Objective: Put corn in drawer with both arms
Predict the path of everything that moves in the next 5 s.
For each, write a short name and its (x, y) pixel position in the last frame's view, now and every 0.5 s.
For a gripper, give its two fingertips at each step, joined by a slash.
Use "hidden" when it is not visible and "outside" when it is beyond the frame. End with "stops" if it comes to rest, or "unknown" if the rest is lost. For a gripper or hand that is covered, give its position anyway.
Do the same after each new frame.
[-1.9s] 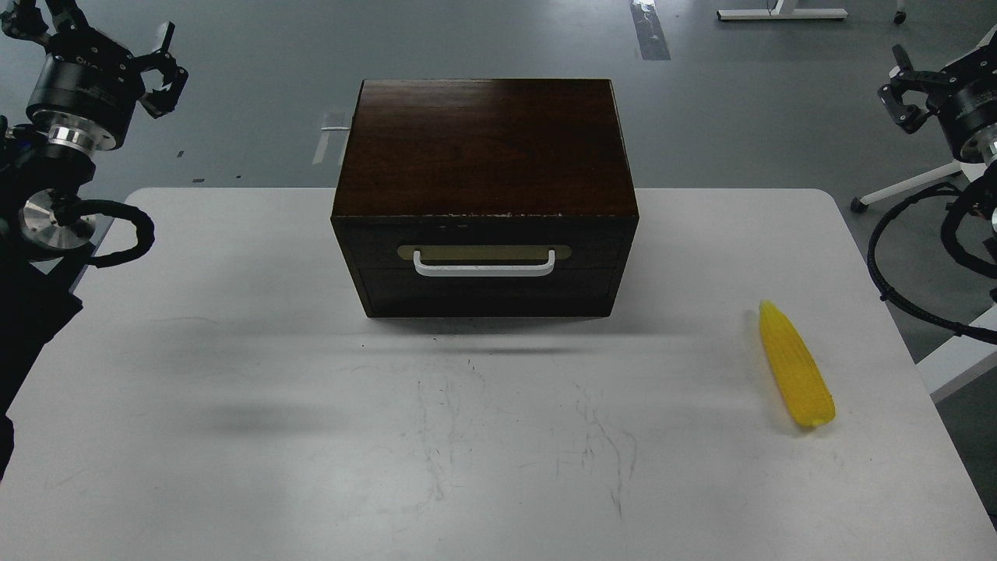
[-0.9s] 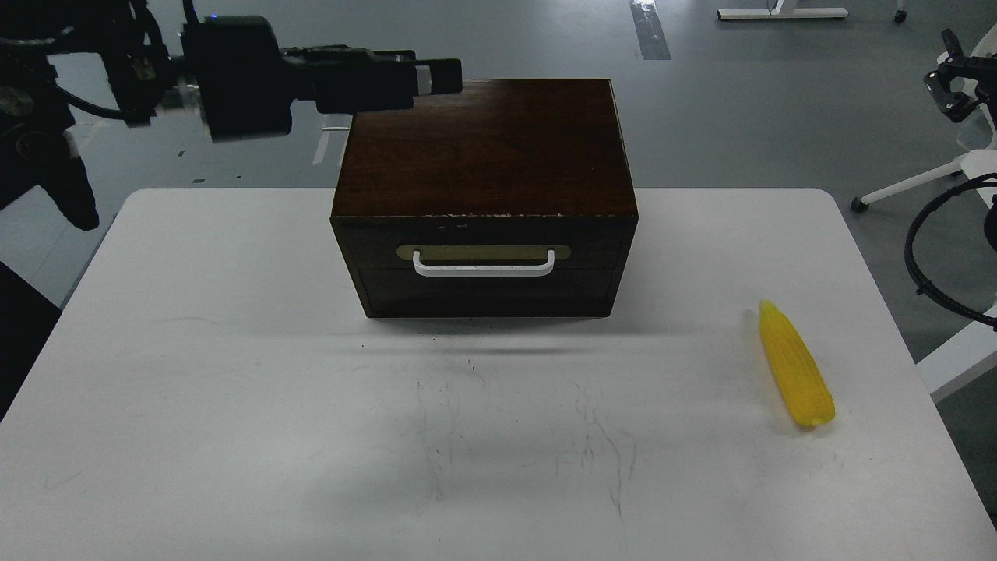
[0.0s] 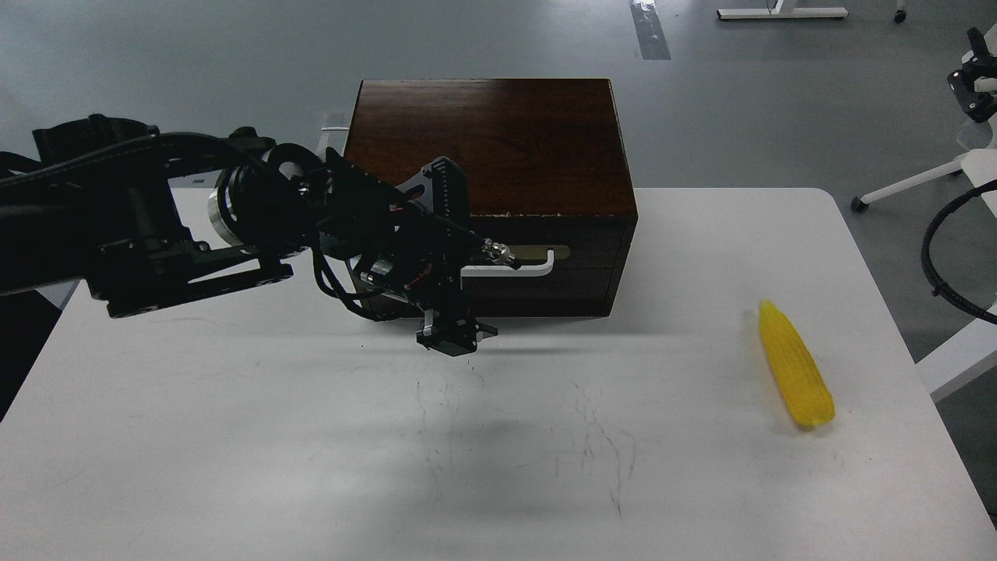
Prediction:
dark wooden drawer with white handle: (484, 254) (484, 254) (484, 254) (484, 254) (484, 259) (484, 264) (484, 269) (484, 272) (484, 277) stops
robot's left gripper: (489, 319)/(483, 247) (476, 312)/(469, 242) (479, 321)/(474, 252) (473, 323)/(467, 255) (476, 345)/(475, 276) (483, 366)/(486, 296) (494, 373)/(500, 300) (497, 382)/(504, 309) (499, 394)/(508, 319) (511, 422)/(523, 344) (562, 362)/(558, 278)
robot's right gripper: outside/(991, 17) outside outside outside outside outside outside outside outside outside outside

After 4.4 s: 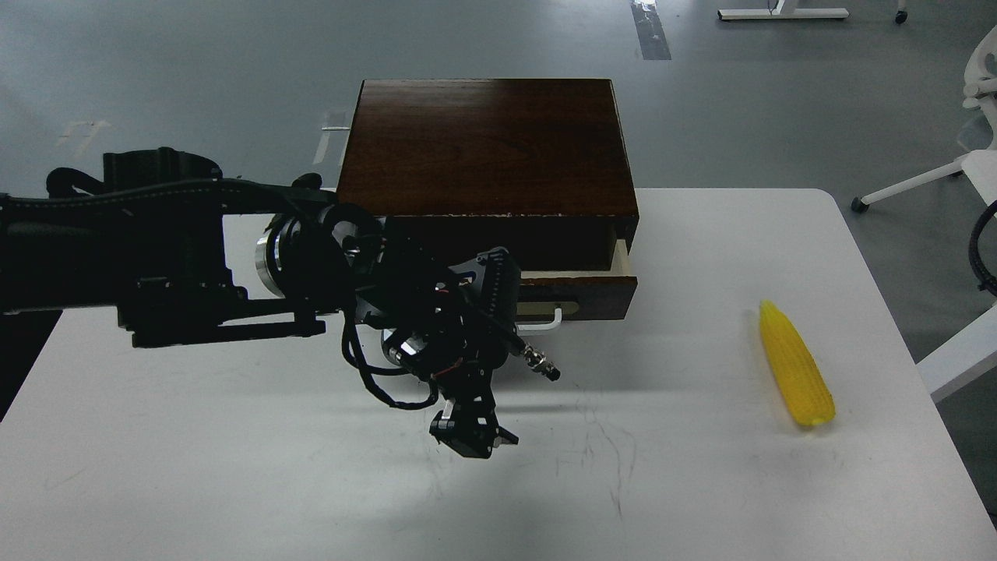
yellow corn cob: (796, 366) (796, 366) (796, 366) (796, 366) (796, 366) (796, 366) (779, 358) (651, 161) (520, 167) (483, 233) (492, 260)
robot's left gripper: (511, 420)/(523, 342) (541, 380)/(545, 297) outside/(564, 2) outside outside outside outside outside outside outside outside
robot's right gripper: outside outside outside (826, 75)/(865, 115) (815, 299)/(874, 301) (786, 344)/(832, 345) (765, 357)/(776, 357) (728, 103)/(734, 102) (499, 159)/(502, 152) (511, 273)/(521, 203) (503, 274)/(512, 200)

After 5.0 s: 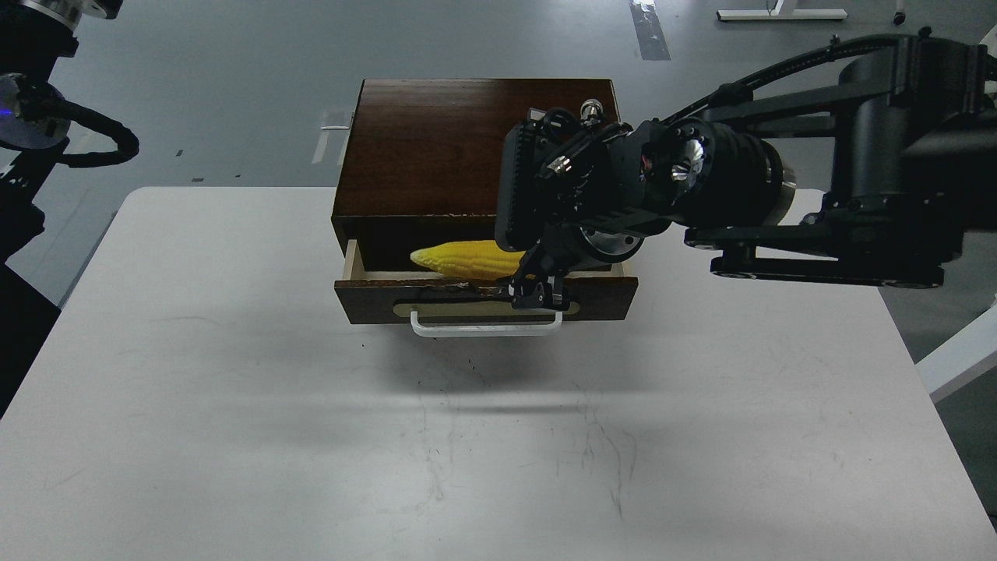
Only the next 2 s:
robot's right gripper: (503, 274)/(512, 201) (425, 146)/(483, 96) outside outside outside

